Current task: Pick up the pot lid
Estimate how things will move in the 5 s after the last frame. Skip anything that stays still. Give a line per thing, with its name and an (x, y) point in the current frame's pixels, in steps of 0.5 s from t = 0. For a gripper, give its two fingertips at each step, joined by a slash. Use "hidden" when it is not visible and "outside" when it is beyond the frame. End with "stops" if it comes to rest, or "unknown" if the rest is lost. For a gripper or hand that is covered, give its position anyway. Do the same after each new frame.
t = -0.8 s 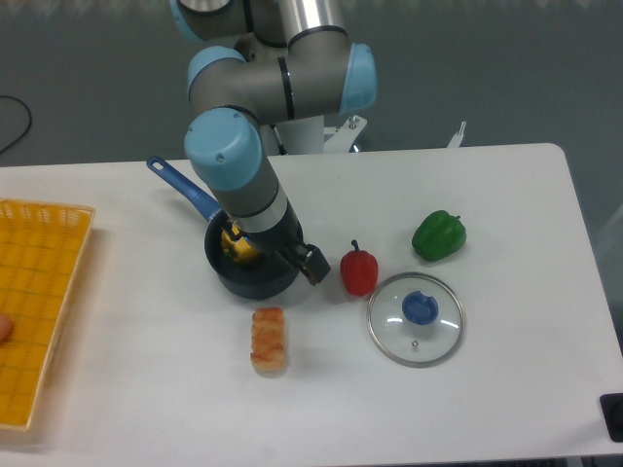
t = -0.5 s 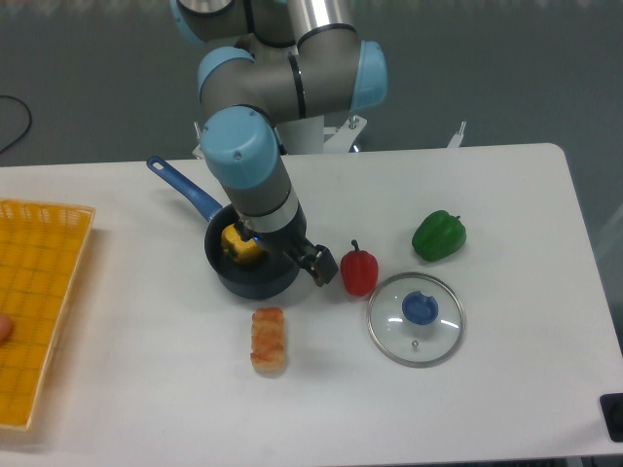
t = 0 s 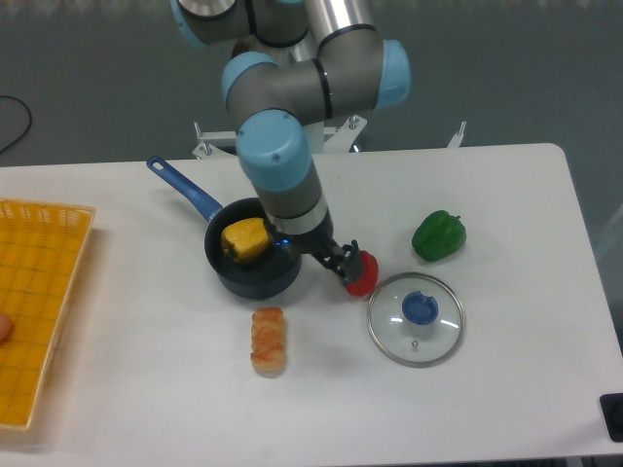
gripper: (344, 281)/(297, 257) (404, 271)/(358, 244) (446, 282)/(399, 256) (465, 295)/(415, 272) (466, 308)/(417, 285) (454, 316)/(407, 293) (454, 319)/(407, 296) (453, 319)/(406, 296) (450, 322)/(403, 299) (442, 322)/(401, 301) (437, 320)/(404, 303)

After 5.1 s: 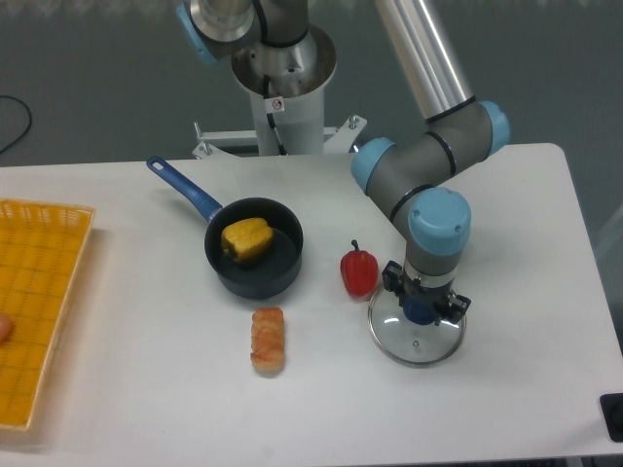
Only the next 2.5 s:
glass pot lid with blue knob: (416, 319) (421, 321) (408, 310) (401, 304) (398, 301) (396, 300)
gripper: (437, 320)/(405, 303) (437, 320)/(410, 307) (431, 313)/(406, 299) (414, 300)/(388, 285) stops

